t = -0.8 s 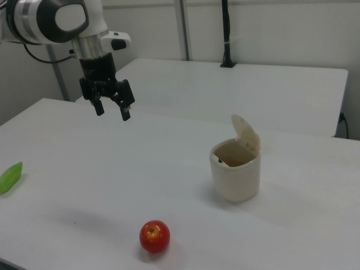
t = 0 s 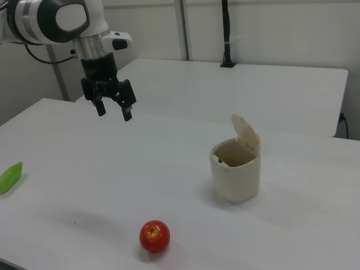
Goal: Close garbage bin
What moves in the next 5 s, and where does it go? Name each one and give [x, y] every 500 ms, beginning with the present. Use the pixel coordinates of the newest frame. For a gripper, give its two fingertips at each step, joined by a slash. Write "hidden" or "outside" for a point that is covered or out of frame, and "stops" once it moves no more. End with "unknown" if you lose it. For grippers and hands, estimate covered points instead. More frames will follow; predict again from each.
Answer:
cream garbage bin lid: [246, 134] [246, 134] [246, 134] [246, 134] [246, 134] [246, 135] [242, 140] [239, 146] [236, 151] stops
gripper: [130, 119]/[106, 115] [127, 124]/[113, 121] [125, 123]/[125, 123] [181, 116]/[181, 116] [228, 107]/[228, 106] [255, 114]/[255, 114] [252, 122]/[252, 122] [234, 145]/[234, 144] [226, 152]/[226, 152] [227, 158]/[227, 158] [227, 158]/[227, 158]

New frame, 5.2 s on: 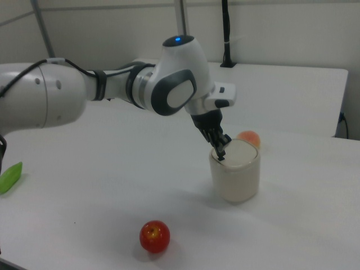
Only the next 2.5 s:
gripper: [224, 156]/[224, 156] [180, 130]/[180, 130] [131, 122]/[131, 122] [111, 114]/[111, 114] [113, 112]/[102, 112] [120, 109]/[95, 108]

